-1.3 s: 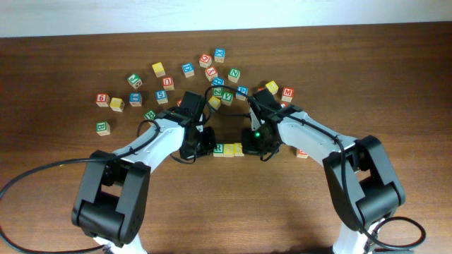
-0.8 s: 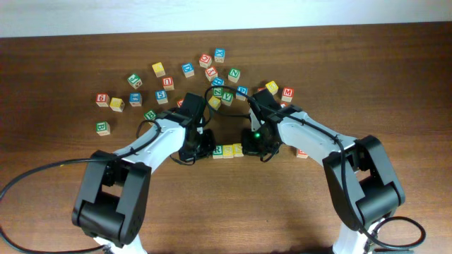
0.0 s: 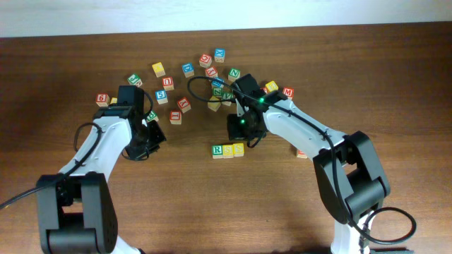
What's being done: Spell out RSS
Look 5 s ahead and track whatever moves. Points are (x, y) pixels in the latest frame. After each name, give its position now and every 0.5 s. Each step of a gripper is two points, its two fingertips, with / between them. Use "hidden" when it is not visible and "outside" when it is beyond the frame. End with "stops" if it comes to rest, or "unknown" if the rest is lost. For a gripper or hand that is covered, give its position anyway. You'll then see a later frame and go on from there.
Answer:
robot's left gripper: (156, 148)/(156, 148) (156, 149)/(156, 149) (156, 149)/(156, 149) (159, 149)/(159, 149) (203, 150)/(203, 150) (208, 152)/(208, 152) (208, 153)/(208, 153) (200, 153)/(200, 153) (146, 165)/(182, 156) stops
robot's right gripper: (235, 136)/(235, 136) (234, 142)/(234, 142) (235, 142)/(235, 142) (239, 135)/(240, 135) (255, 150)/(255, 150) (245, 153)/(245, 153) (244, 152)/(244, 152) (249, 155)/(249, 155) (293, 175)/(332, 180) (312, 198)/(354, 202) (302, 166)/(337, 154)

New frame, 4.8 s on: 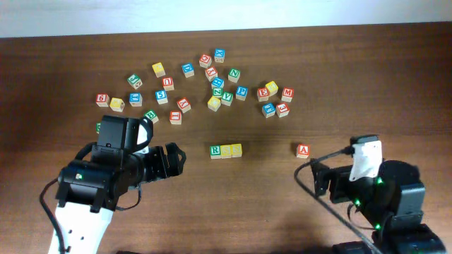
robot's left gripper: (145, 166)/(181, 157) (144, 166)/(180, 157) (144, 166)/(180, 157) (144, 166)/(180, 157) (140, 165)/(176, 158) (127, 158)/(166, 167) (113, 162)/(150, 159) stops
robot's right gripper: (312, 162)/(349, 156) (303, 161)/(339, 150) (317, 153)/(355, 151) stops

